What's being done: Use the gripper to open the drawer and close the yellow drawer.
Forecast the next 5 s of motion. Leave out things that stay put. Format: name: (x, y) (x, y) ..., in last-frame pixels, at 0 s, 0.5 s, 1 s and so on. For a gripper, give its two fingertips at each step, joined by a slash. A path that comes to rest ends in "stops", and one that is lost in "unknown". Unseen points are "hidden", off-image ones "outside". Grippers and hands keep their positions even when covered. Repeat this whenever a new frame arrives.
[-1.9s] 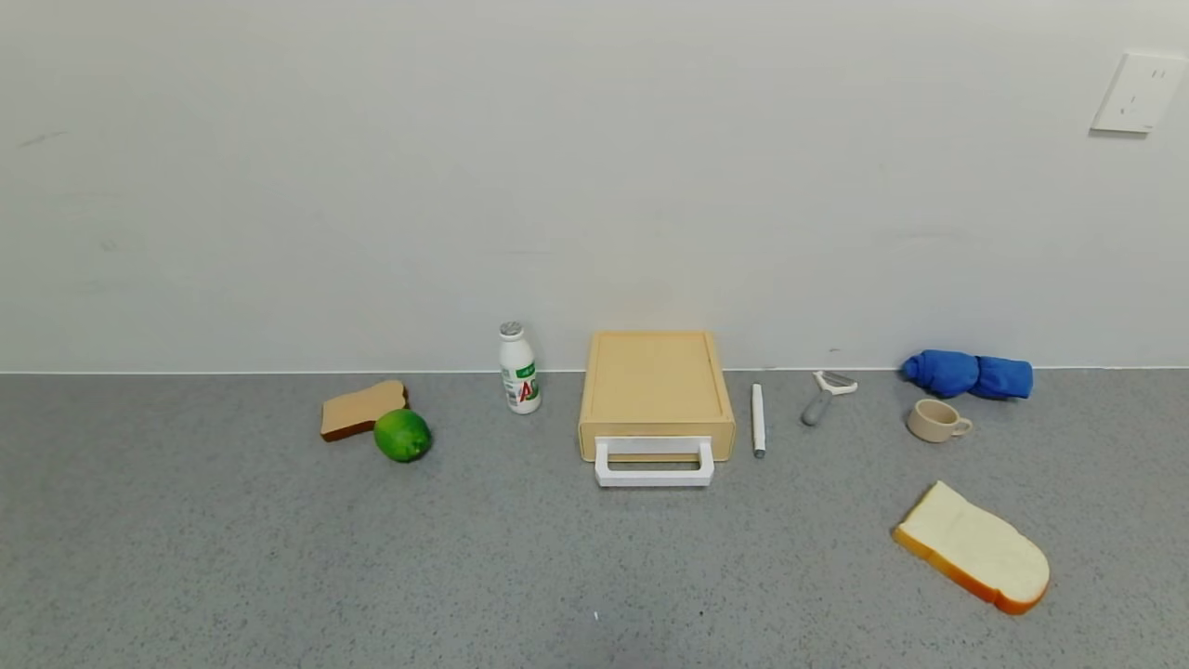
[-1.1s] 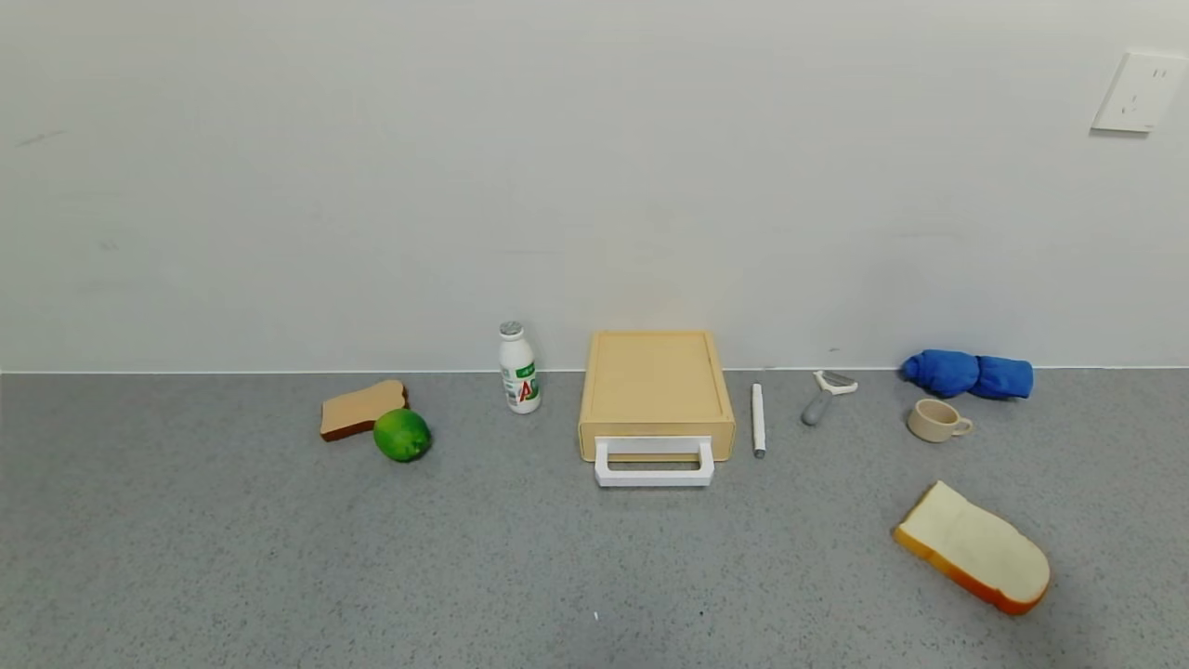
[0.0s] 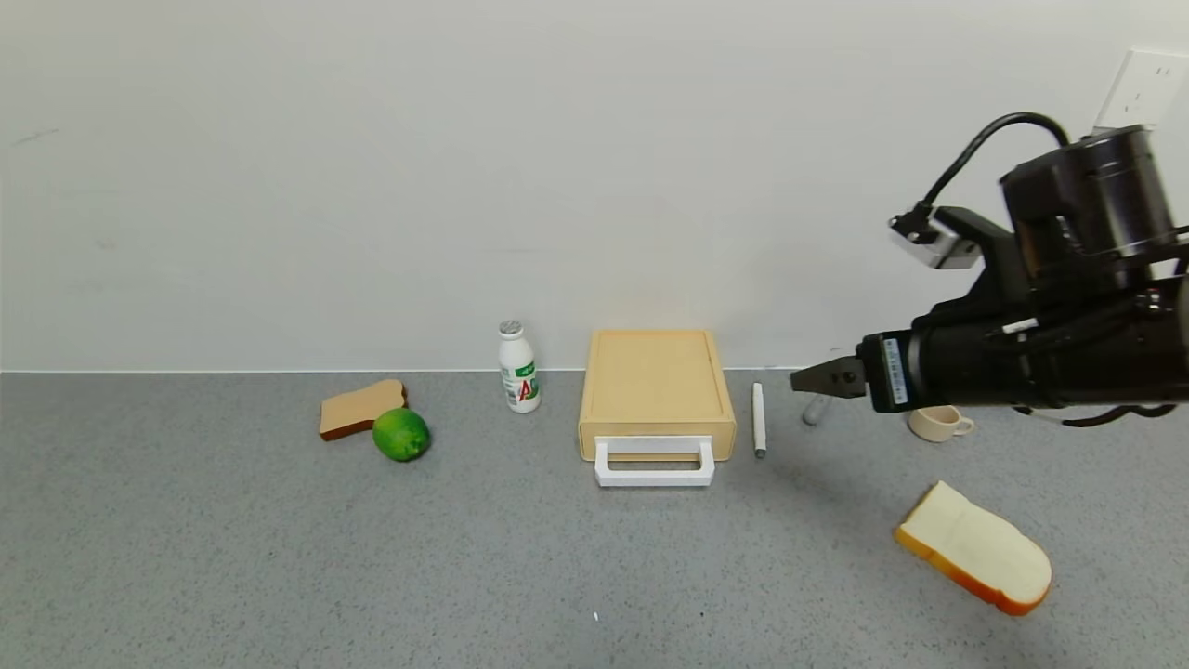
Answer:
yellow drawer with white handle: (656, 414) (656, 414) (656, 414) (656, 414) (656, 414) (656, 414) (656, 414) (656, 418) (656, 432) (657, 450) (658, 470)
robot's right gripper: (816, 382)/(904, 372) (721, 397)/(784, 385) (705, 428)/(709, 427) (672, 459)/(677, 458) (657, 460)/(661, 460) (662, 450)/(666, 450) (665, 455)/(669, 454) (665, 467)/(669, 467) (666, 488)/(670, 487) (664, 519)/(668, 518) (662, 545)/(667, 544)

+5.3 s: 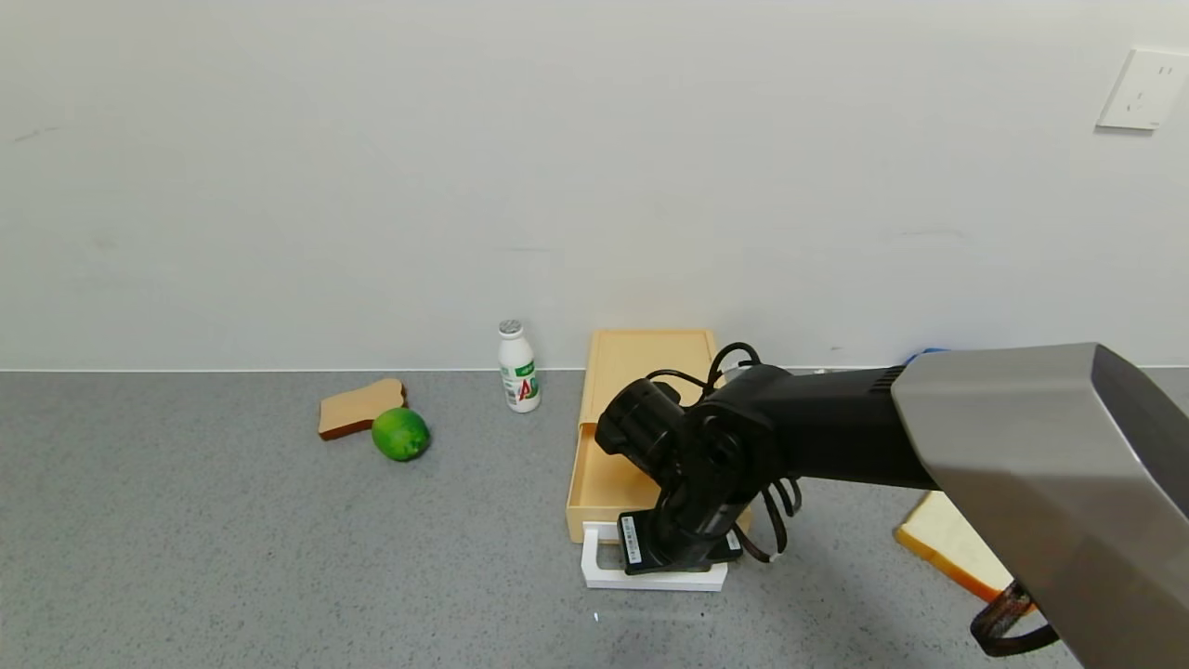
yellow drawer with white handle: (658, 485) (659, 504) (660, 521) stops
robot's right gripper: (659, 567)/(664, 566) (663, 592)/(668, 591) (664, 618)/(669, 617) (663, 621)/(669, 619) (681, 566)/(687, 564) (731, 490)/(736, 489) (788, 454)/(792, 453) (796, 453)/(800, 453) (792, 462)/(795, 461) (757, 518)/(761, 516) (710, 638)/(715, 634)

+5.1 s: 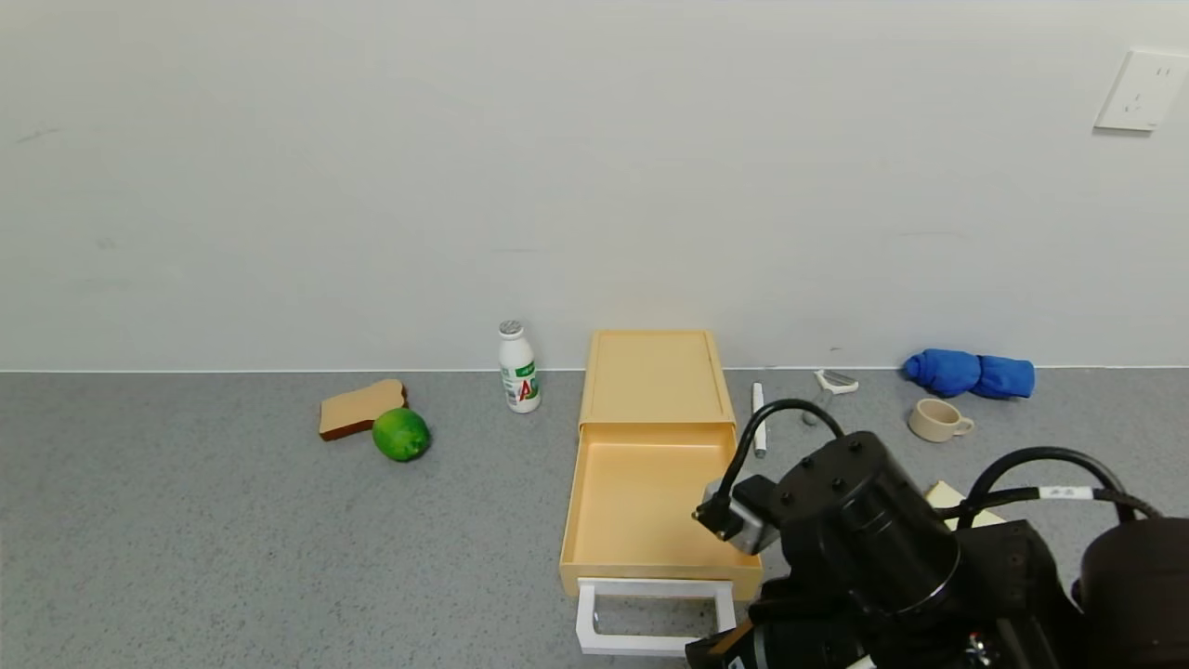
robot's right gripper: (702, 646)/(707, 642) outside outside outside (662, 664)/(667, 661) (662, 643)/(667, 641) (663, 616)/(668, 614) (664, 594)/(669, 592) (665, 605)/(670, 603) (661, 636)/(666, 634) (664, 643)/(669, 640)

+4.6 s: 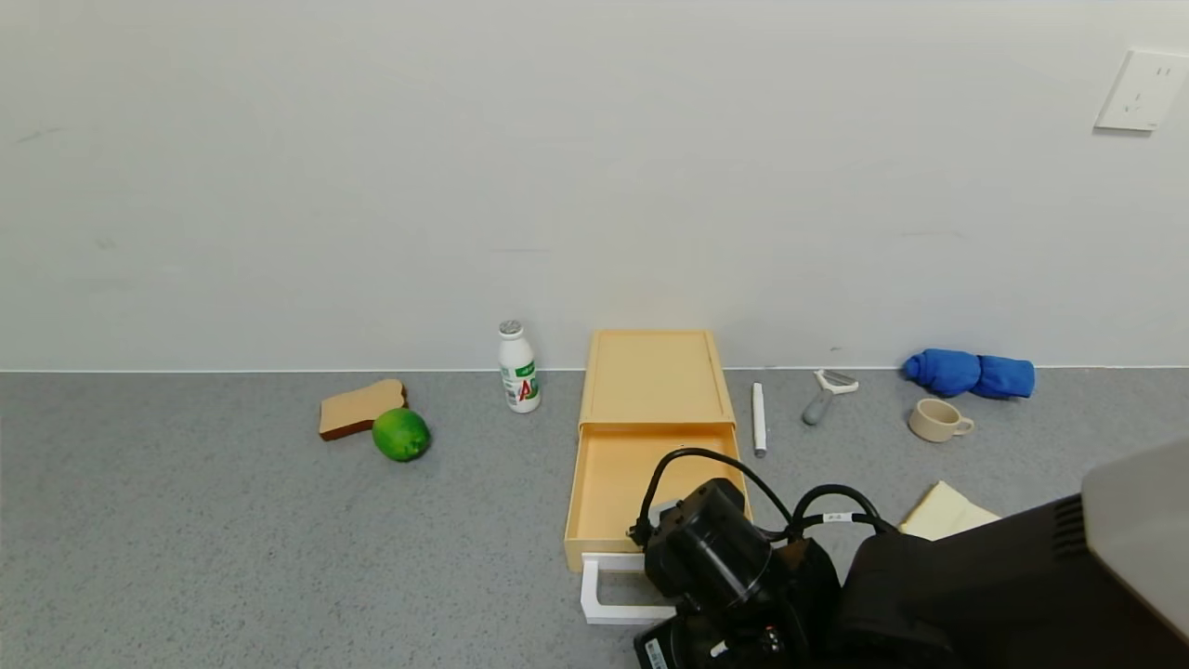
yellow drawer with white handle: (660, 507) (660, 507) (660, 501) (660, 490) (658, 467) (658, 439) (656, 421) stops
robot's right gripper: (661, 642)/(666, 639) (665, 643)/(670, 641) (663, 624)/(669, 622) (664, 604)/(669, 602) (663, 570)/(667, 568) (659, 529)/(664, 528) (658, 500)/(663, 499) (663, 491)/(667, 490) (664, 490)/(668, 489) (699, 479)/(704, 478) (738, 479)/(778, 467)

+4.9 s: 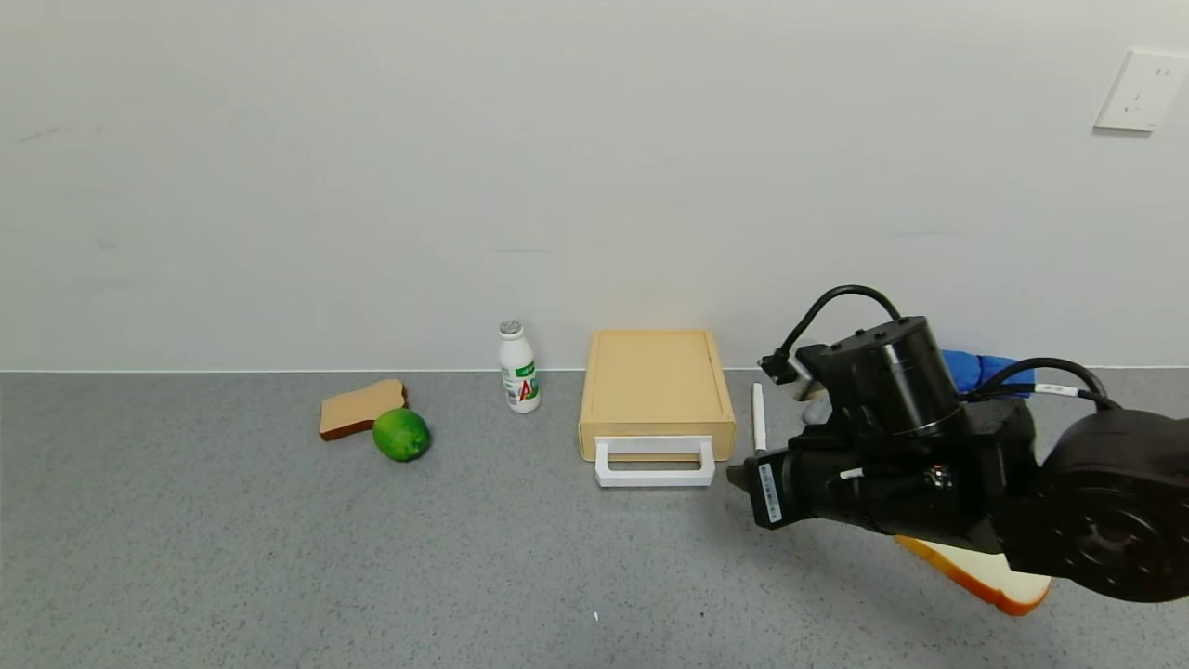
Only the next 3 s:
robot's right gripper: (733, 476)/(760, 468) (772, 479)/(837, 461) (905, 491)/(993, 463) (1166, 514)/outside outside outside outside

